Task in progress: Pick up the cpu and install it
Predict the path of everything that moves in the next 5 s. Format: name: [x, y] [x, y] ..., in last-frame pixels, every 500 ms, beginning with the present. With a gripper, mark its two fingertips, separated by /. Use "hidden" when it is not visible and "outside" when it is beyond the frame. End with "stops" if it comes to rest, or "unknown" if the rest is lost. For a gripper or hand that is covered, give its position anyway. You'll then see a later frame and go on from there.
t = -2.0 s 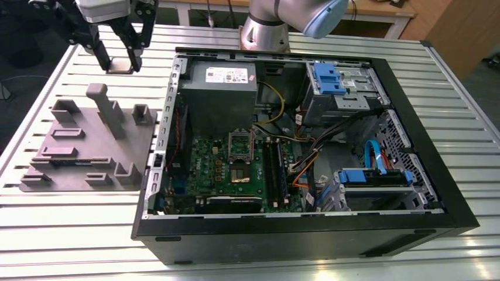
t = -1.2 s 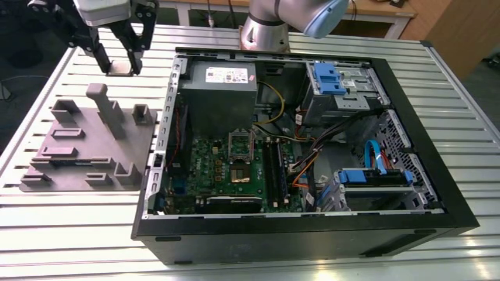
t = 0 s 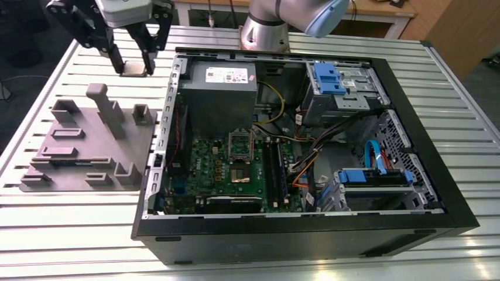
silver square CPU: [134, 69] [140, 69] [147, 69] [153, 69] [158, 69] [163, 69] [168, 69] [174, 69] [179, 70] [184, 70] [192, 70]
gripper: [152, 76]/[126, 76] [158, 76]/[132, 76] [164, 76]/[138, 76] [169, 76]/[144, 76] [175, 76]/[149, 76] [180, 76]/[154, 76] [185, 76]/[159, 76] [190, 76]/[164, 76] [194, 76]/[168, 76] [199, 76]/[173, 76] [206, 76]/[180, 76]

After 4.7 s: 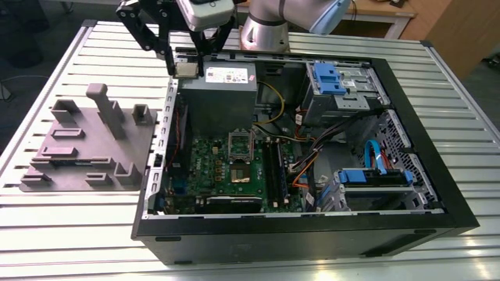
silver square CPU: [186, 70] [195, 71] [205, 71] [206, 71] [207, 71] [207, 71] [212, 72] [220, 73] [228, 74] [235, 75] [242, 76]
gripper: [201, 76]/[176, 76] [209, 77]/[184, 76] [218, 77]/[193, 77] [221, 77]/[196, 77] [221, 77]/[196, 77] [221, 77]/[196, 77] [224, 78]/[199, 78] [233, 78]/[208, 78] [241, 80]/[216, 79] [247, 81]/[223, 80] [257, 81]/[233, 81]

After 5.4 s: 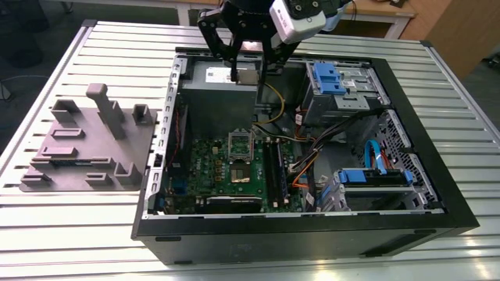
silver square CPU: [248, 77] [248, 78] [248, 78] [248, 79] [248, 79] [248, 83] [248, 89] [249, 93] [249, 97] [249, 101] [249, 105]
gripper: [261, 82]/[237, 81] [261, 82]/[237, 81] [261, 83]/[237, 83] [261, 84]/[237, 83] [262, 84]/[237, 83] [262, 86]/[238, 86] [262, 94]/[238, 93] [263, 99]/[239, 98] [263, 103]/[240, 102] [263, 106]/[240, 105] [263, 110]/[240, 109]

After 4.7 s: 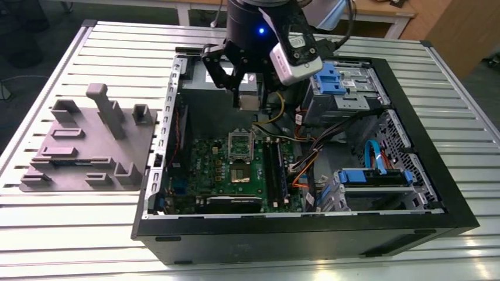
silver square CPU: [249, 102] [249, 106] [249, 108] [249, 109] [249, 110] [249, 110] [249, 113] [249, 117] [249, 120] stops
gripper: [263, 107]/[240, 106] [263, 111]/[240, 110] [263, 113]/[240, 112] [263, 113]/[240, 112] [263, 113]/[240, 112] [263, 113]/[240, 113] [262, 117]/[240, 116] [263, 123]/[240, 123] stops

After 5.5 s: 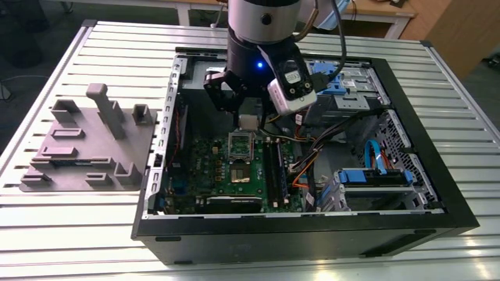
silver square CPU: [248, 123] [248, 126] [248, 130] [248, 133] [247, 137] [246, 140] [245, 144] [245, 148] [245, 151] [245, 155] [245, 157]
gripper: [262, 126]/[240, 126] [262, 130]/[240, 130] [261, 134]/[240, 134] [261, 136]/[240, 137] [260, 140]/[239, 141] [260, 144]/[239, 144] [259, 147]/[239, 147] [259, 150]/[239, 151] [258, 154]/[238, 155] [258, 159]/[238, 159] [258, 160]/[238, 161]

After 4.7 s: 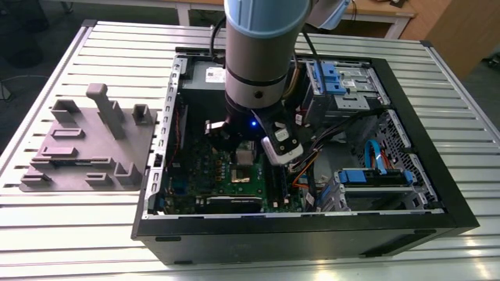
silver square CPU: [245, 157] [245, 157] [245, 158] [244, 158] [244, 161] [243, 163] [243, 165] [242, 167] [241, 169] stops
gripper: [258, 160]/[238, 161] [258, 160]/[238, 161] [258, 160]/[238, 161] [258, 160]/[238, 161] [258, 163]/[238, 163] [257, 165]/[238, 166] [257, 166]/[237, 166] [256, 168]/[237, 169] [255, 171]/[236, 172] stops

